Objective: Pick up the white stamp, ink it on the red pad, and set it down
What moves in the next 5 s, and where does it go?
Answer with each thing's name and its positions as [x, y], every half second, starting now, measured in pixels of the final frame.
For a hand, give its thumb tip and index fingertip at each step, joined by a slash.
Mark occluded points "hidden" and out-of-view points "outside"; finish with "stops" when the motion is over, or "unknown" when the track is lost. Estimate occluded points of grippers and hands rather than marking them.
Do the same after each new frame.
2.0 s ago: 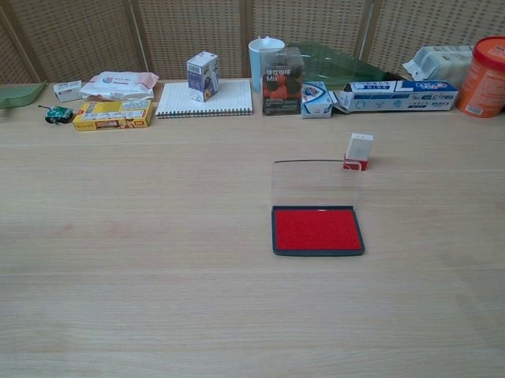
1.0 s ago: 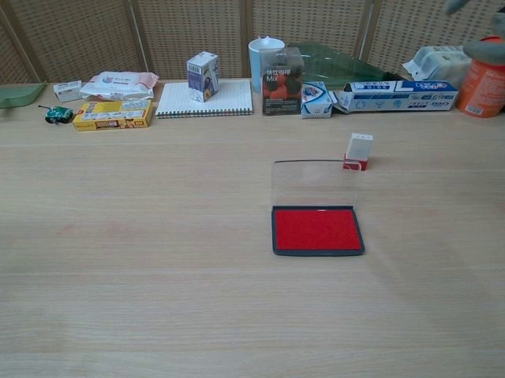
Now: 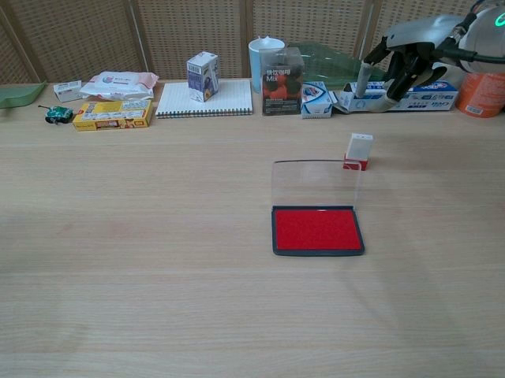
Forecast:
white stamp with red base: [358, 152] [358, 152] [358, 152] [358, 152] [358, 152] [358, 153] [353, 154] [352, 139] [348, 123] [342, 136] [331, 177]
five-fingered robot hand: [370, 109]/[359, 96] [370, 124]/[362, 112] [365, 138]/[358, 127] [365, 140]/[359, 129] [366, 144]/[360, 135] [361, 148]/[359, 138] [356, 150]/[355, 139] [357, 135]/[355, 124] [357, 118]/[352, 105] [353, 130]/[346, 114] [342, 170]/[333, 155]

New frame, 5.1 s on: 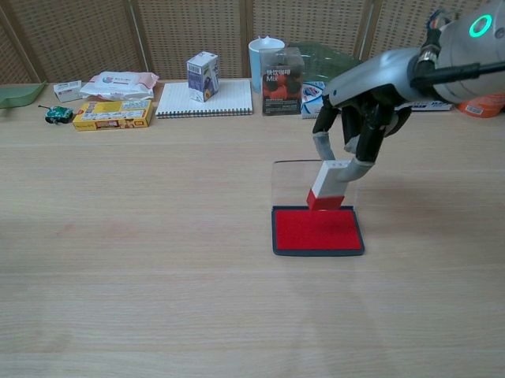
white stamp with red base: [329, 185] [320, 201] [318, 208] [313, 218] [311, 223] [309, 225] [318, 209] [347, 187] [372, 183] [387, 188] [394, 192]
five-fingered robot hand: [340, 178]/[331, 163] [329, 195]/[320, 181] [325, 203]/[318, 189] [319, 214]/[313, 200] [316, 221]/[310, 207] [313, 225]/[307, 210] [323, 206]/[316, 191] [355, 183]/[348, 168] [380, 179]/[374, 165] [393, 185]/[388, 172] [399, 188]/[396, 175]

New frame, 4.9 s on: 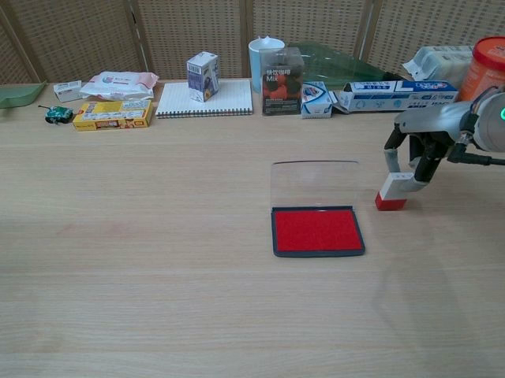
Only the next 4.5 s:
five-fingered robot hand: [401, 187]/[395, 175] [391, 188]/[399, 175] [387, 186]/[402, 176] [382, 181]/[398, 173] [370, 165]/[387, 158] [347, 100]/[368, 94] [397, 81]/[421, 76] [460, 80]/[488, 75] outside outside

